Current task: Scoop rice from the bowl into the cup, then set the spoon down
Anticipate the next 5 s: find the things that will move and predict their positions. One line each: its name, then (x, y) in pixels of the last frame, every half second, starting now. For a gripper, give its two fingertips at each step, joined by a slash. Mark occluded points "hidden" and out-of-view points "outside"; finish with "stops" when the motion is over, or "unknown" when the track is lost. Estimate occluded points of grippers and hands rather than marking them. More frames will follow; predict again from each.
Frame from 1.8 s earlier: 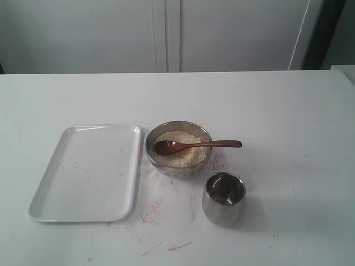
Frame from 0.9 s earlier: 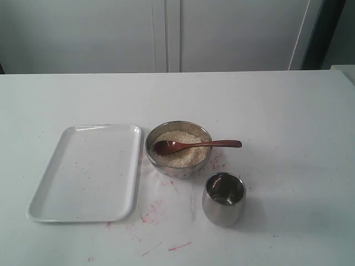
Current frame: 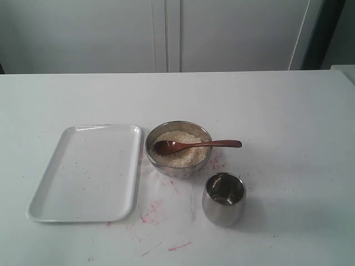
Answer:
robot's right gripper: outside outside outside outside (273, 74)/(273, 74) (244, 94)/(244, 94) (216, 78)/(216, 78) (234, 113)/(234, 113) (257, 131)/(257, 131) (251, 137)/(251, 137) (246, 155)/(246, 155)

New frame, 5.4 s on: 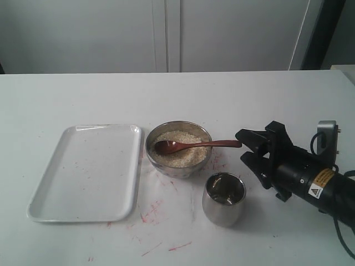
brown wooden spoon: (193, 146) (193, 146) (193, 145) (193, 145) (193, 145) (193, 145) (193, 145) (193, 145) (193, 143) (193, 141) (192, 138)
robot's right gripper: (239, 133)/(244, 154) (240, 136)/(246, 156) (237, 129)/(243, 150) (235, 125)/(243, 145) (226, 127)/(235, 146) (219, 129)/(229, 148) (220, 131)/(229, 149) (214, 136)/(222, 151) (214, 133)/(221, 146) (216, 131)/(220, 140) (215, 128)/(217, 132)

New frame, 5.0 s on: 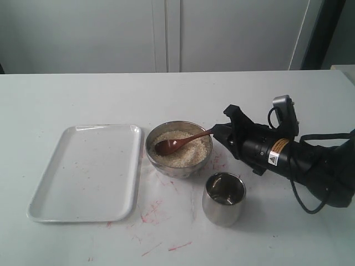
brown wooden spoon: (192, 138) (192, 138) (192, 136) (192, 135) (191, 135) (191, 134) (187, 130) (185, 126) (184, 121) (184, 109) (190, 111)
robot's right gripper: (215, 128)/(217, 132) (215, 125)/(223, 140) (219, 116)/(227, 132) (219, 111)/(228, 127) (217, 116)/(225, 132) (213, 109)/(219, 122) (212, 111)/(214, 115) (205, 97)/(207, 100) (202, 88)/(204, 91) (199, 67)/(201, 69) (194, 75)/(198, 75)

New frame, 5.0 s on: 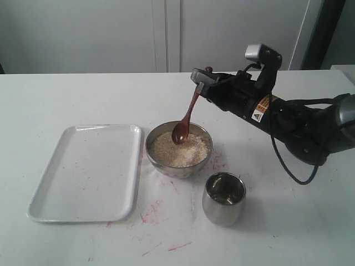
brown wooden spoon: (190, 111) (195, 118) (198, 124) (198, 128) (196, 126) (195, 122) (195, 115) (195, 120) (199, 118) (203, 116) (206, 115)
robot's right gripper: (194, 75)/(198, 75) (196, 83)/(200, 83) (206, 93)/(209, 95) (211, 101)/(214, 104) (214, 95)/(216, 98) (213, 91)/(215, 94) (210, 80)/(213, 83) (209, 84)/(212, 87) (216, 85)/(218, 88) (220, 87)/(221, 91) (232, 86)/(234, 90)

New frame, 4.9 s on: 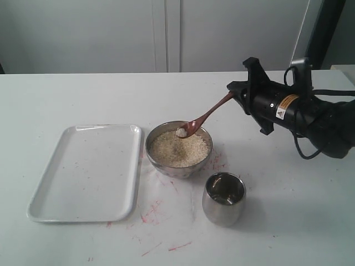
brown wooden spoon: (206, 115) (203, 114) (204, 114) (213, 116) (216, 121) (222, 123) (228, 127) (240, 129) (243, 141) (243, 143) (243, 144)
robot's right gripper: (231, 86)/(232, 90) (226, 85)/(227, 90) (229, 80)/(230, 85) (236, 82)/(236, 86) (233, 86)/(234, 90) (245, 90)/(245, 94) (244, 89)/(244, 93) (251, 87)/(252, 91) (248, 94)/(249, 98) stops

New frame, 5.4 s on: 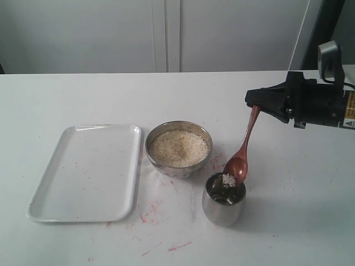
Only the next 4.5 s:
brown wooden spoon: (243, 146) (242, 142) (243, 141) (244, 135) (237, 139) (235, 139) (233, 139) (230, 137) (214, 125) (138, 118)
robot's right gripper: (245, 97)/(246, 100) (243, 92)/(245, 94) (243, 91)/(245, 93) (243, 84)/(245, 86) (234, 88)/(236, 90) (234, 91)/(235, 92) (226, 94)/(228, 94) (227, 87)/(229, 89) (222, 72)/(223, 76) (141, 50)/(143, 54)

